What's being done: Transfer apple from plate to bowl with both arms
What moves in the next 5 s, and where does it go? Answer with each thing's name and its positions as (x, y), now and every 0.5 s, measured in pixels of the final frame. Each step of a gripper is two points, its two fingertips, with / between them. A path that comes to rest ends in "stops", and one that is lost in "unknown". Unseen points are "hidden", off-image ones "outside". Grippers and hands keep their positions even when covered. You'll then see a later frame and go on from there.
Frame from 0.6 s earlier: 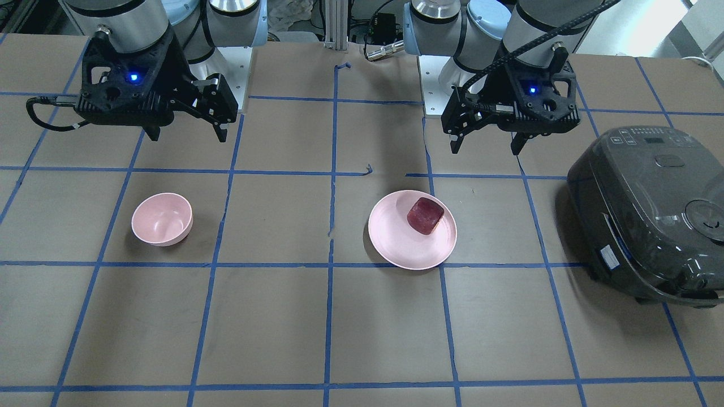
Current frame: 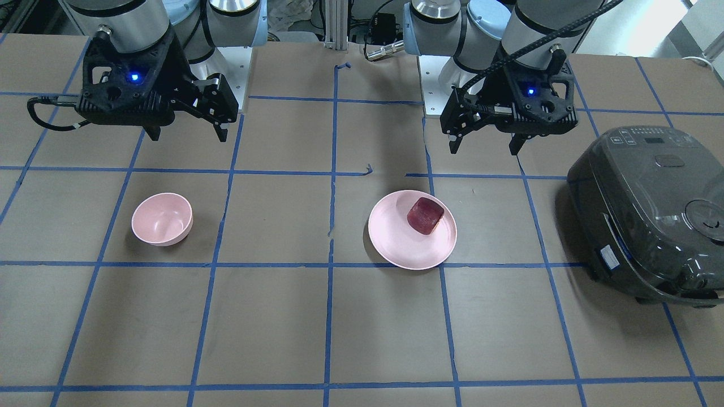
small pink bowl: (162, 219) (162, 219) (162, 219) (162, 219) (162, 219) (162, 219) (162, 219) (162, 219) (167, 219) (183, 219) (200, 218)
robot's left gripper: (510, 152)/(455, 152) (509, 152)/(454, 151) (507, 156)/(452, 155) (506, 157)/(452, 156) (508, 157)/(454, 156) (494, 173)/(442, 169) (462, 216)/(420, 205) (441, 226)/(405, 211) (433, 226)/(400, 212) (430, 228)/(404, 217) (429, 230)/(401, 221)
robot's right gripper: (222, 137)/(161, 136) (222, 137)/(161, 136) (222, 137)/(161, 136) (222, 137)/(161, 136) (221, 137)/(160, 136) (212, 144)/(152, 142) (167, 171)/(113, 169) (151, 199)/(108, 200) (159, 205)/(132, 207) (145, 210)/(143, 210) (179, 220)/(177, 220)

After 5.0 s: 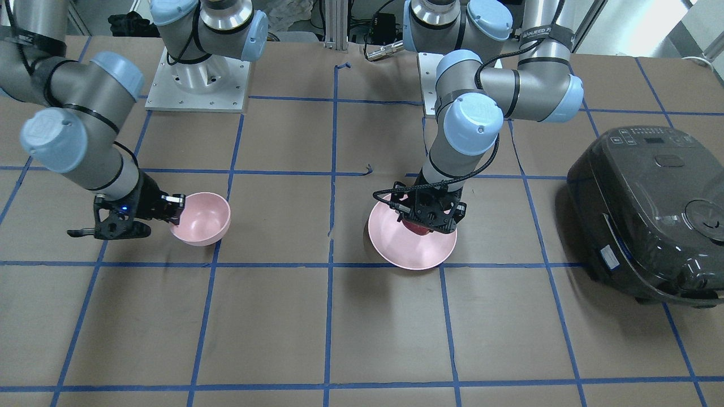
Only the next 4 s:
dark red apple: (419, 217) (392, 214) (363, 210) (332, 205) (304, 211) (276, 217) stops
small pink bowl: (200, 218) (242, 217) (271, 216) stops
robot's left gripper: (429, 230)/(401, 221) (408, 230)/(377, 224) (380, 219)/(349, 218) (345, 212)/(313, 214) (302, 210)/(271, 213) (289, 217)/(258, 221) (292, 222)/(252, 227) (322, 227)/(276, 226) (410, 205)/(361, 197)
robot's right gripper: (179, 220)/(177, 220) (246, 215)/(243, 216) (255, 214)/(227, 216) (228, 170)/(176, 173) (209, 123)/(148, 127) stops

